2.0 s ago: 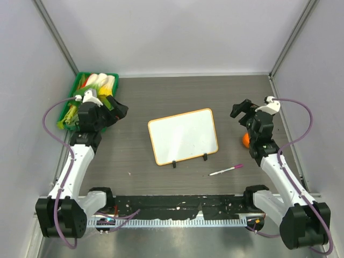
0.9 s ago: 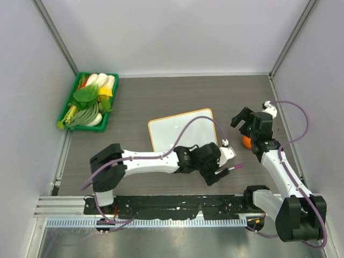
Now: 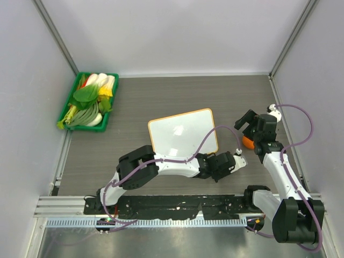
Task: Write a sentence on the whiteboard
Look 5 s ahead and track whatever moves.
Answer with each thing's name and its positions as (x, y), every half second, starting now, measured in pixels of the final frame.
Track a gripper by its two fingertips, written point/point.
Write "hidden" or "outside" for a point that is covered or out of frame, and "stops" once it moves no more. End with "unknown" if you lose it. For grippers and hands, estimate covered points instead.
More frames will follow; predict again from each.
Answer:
white marker with pink cap: hidden (215, 156) (171, 109) (152, 101) (156, 104) (158, 104) (160, 105) (160, 105) (160, 103) (164, 108) (166, 111)
robot's left gripper: (221, 172)/(221, 173) (207, 162)/(208, 162) (161, 118)/(162, 118) (148, 110)/(148, 110) (150, 113)/(150, 113) (150, 119)/(150, 119) (154, 122)/(155, 122) (155, 123)/(155, 123) (154, 122)/(154, 123) (158, 127)/(159, 127) (158, 127)/(158, 128)
robot's right gripper: (237, 123)/(253, 133) (237, 115)/(253, 125) (217, 107)/(231, 113) (167, 105)/(173, 104) (155, 106)/(156, 105) (149, 109)/(150, 109) (151, 108)/(152, 108) (155, 107)/(157, 106) (158, 111)/(162, 108) (155, 115)/(157, 113) (156, 116)/(156, 116)

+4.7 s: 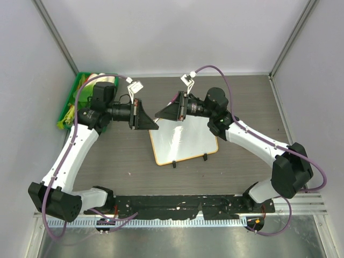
white marker with pink cap: (166, 110) (166, 111) (166, 113) (172, 120) (186, 130) (209, 139) (206, 140) (207, 138) stops
robot's left gripper: (158, 126)/(158, 127) (157, 128)/(158, 129) (157, 131)/(157, 131) (154, 128)/(159, 132) (145, 144)/(156, 141) (147, 155)/(163, 154) (160, 165)/(179, 168) (161, 167)/(177, 170) (169, 169)/(181, 170) (169, 166)/(179, 168) (173, 164)/(175, 164)
robot's right gripper: (155, 116)/(156, 115) (156, 117)/(156, 117) (157, 119)/(157, 118) (160, 121)/(160, 120) (180, 136)/(182, 135) (203, 139)/(205, 138) (199, 141)/(201, 141) (201, 139)/(203, 139) stops

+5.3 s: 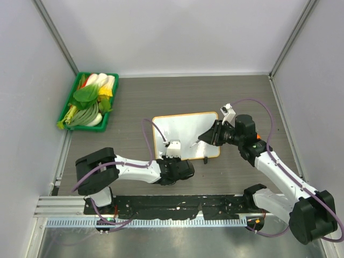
orange-framed whiteboard: (187, 137) (187, 145) (189, 152) stops
robot's left gripper: (173, 164)/(175, 164) (174, 174)/(176, 174) (176, 181)/(180, 181) (173, 183)/(193, 186) (169, 157)/(190, 161) (145, 131)/(163, 131) (140, 149)/(152, 142) (143, 149)/(154, 143) (144, 150)/(154, 145) stops

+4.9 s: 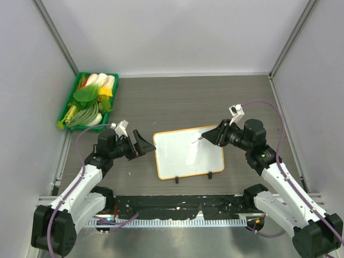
white marker with pink cap: (208, 134) (207, 134) (206, 134) (198, 135) (190, 136) (185, 135) (182, 134) (181, 133) stops
robot's left gripper: (145, 152)/(155, 147) (145, 153)/(155, 147) (145, 153)/(155, 148) (151, 148)/(159, 144) (157, 145)/(163, 144) (160, 147)/(164, 148) (158, 147)/(161, 148) (161, 150)/(162, 151) stops
robot's right gripper: (203, 134)/(205, 134) (203, 134)/(205, 134) (202, 135)/(204, 134) (196, 136)/(198, 136) (184, 138)/(186, 137) (179, 137)/(181, 136) (175, 136)/(178, 135) (174, 135)/(177, 133) (176, 132)/(179, 131) stops

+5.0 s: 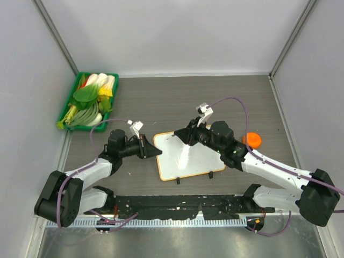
white marker with pink cap: (180, 132) (176, 135) (176, 136) (177, 133) (178, 132) (178, 132) (176, 134) (177, 133) (177, 135) (177, 137) (178, 139)
robot's right gripper: (175, 132)/(178, 131) (170, 137)/(172, 135) (170, 137)/(172, 135) (171, 134)/(174, 132) (172, 133)/(175, 131) (172, 131)/(175, 130) (171, 133)/(174, 132) (172, 132)/(175, 131) (172, 134)/(175, 133) (172, 138)/(174, 136) (172, 139)/(175, 137)

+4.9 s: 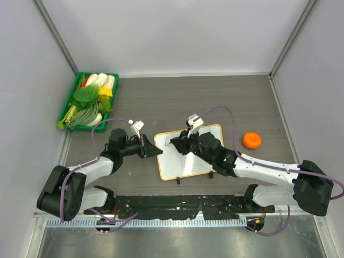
white marker with pink cap: (177, 139) (179, 134) (179, 132) (180, 132) (180, 134) (181, 135) (182, 136) stops
robot's right gripper: (172, 139)/(175, 138) (175, 132)/(178, 130) (174, 132)/(177, 131) (175, 131)/(178, 130) (176, 133)/(180, 132) (174, 135)/(177, 134) (177, 134)/(180, 133) (177, 137)/(180, 136) stops

